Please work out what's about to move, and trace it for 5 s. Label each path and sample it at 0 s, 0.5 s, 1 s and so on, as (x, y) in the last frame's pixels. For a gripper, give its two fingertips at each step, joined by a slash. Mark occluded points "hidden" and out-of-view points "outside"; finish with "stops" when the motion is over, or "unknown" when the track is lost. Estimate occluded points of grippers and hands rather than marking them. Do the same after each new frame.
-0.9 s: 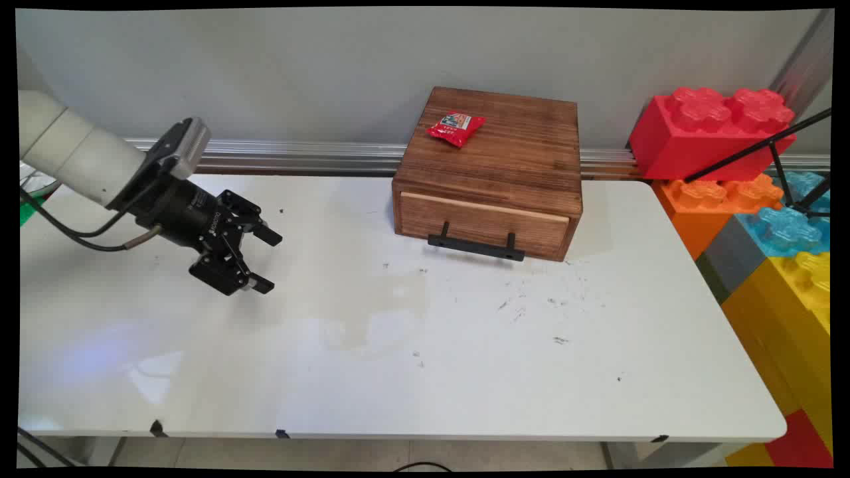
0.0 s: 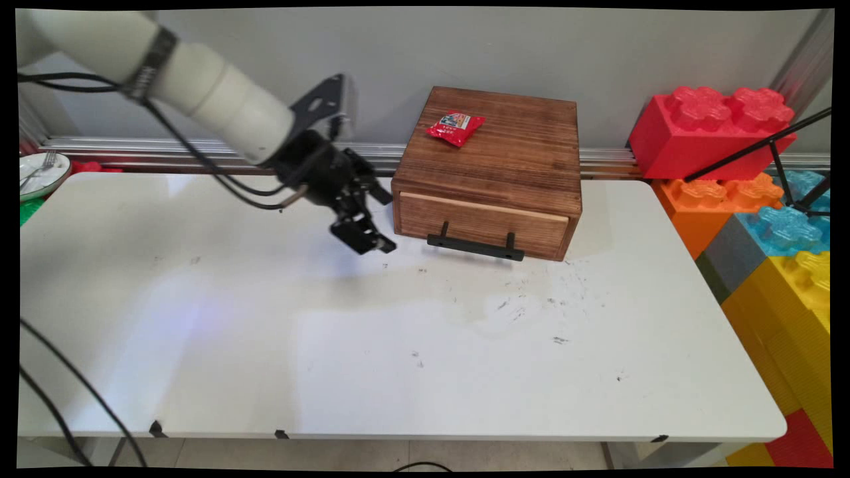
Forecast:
wooden drawer with black handle: (490, 177) (490, 177) (490, 177) (490, 177) (490, 177) (490, 178) (490, 181) (488, 191) (486, 200) (485, 210) (483, 219)
black robot gripper: (388, 199)/(392, 247) (433, 198)/(432, 245) (461, 214)/(456, 259) (471, 227)/(463, 271) (472, 236)/(464, 280) (472, 245)/(465, 289) (473, 254)/(466, 298) (471, 267)/(465, 312) (470, 279)/(463, 327) (469, 292)/(462, 341) (467, 302)/(461, 354)

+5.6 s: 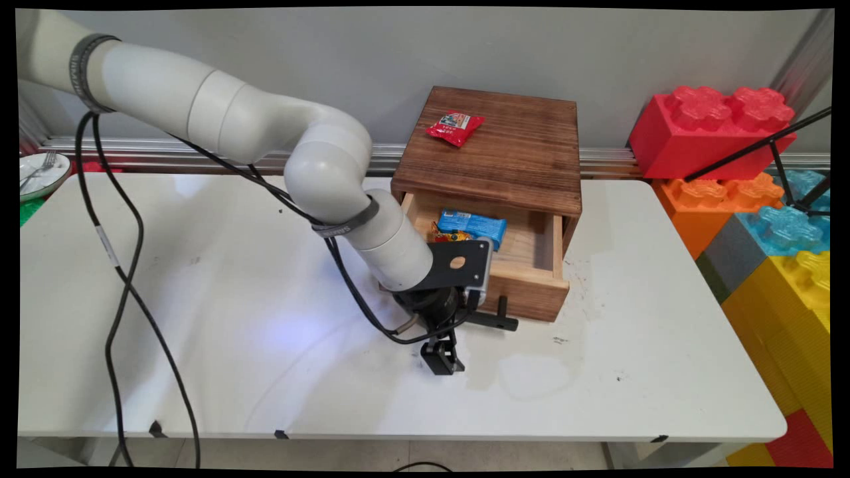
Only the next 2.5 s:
wooden drawer with black handle: (482, 230) (480, 241) (478, 252) (476, 262) (475, 272) (474, 278)
blue snack packet: (471, 228) (469, 238) (467, 247) (466, 256) (464, 264) (464, 268)
orange and green snack packet: (454, 243) (453, 253) (451, 264) (450, 274) (448, 283) (448, 288)
black robot gripper: (466, 315)/(460, 369) (457, 328)/(450, 384) (447, 341)/(440, 398) (440, 353)/(432, 412) (435, 364)/(427, 425) (433, 370)/(425, 432)

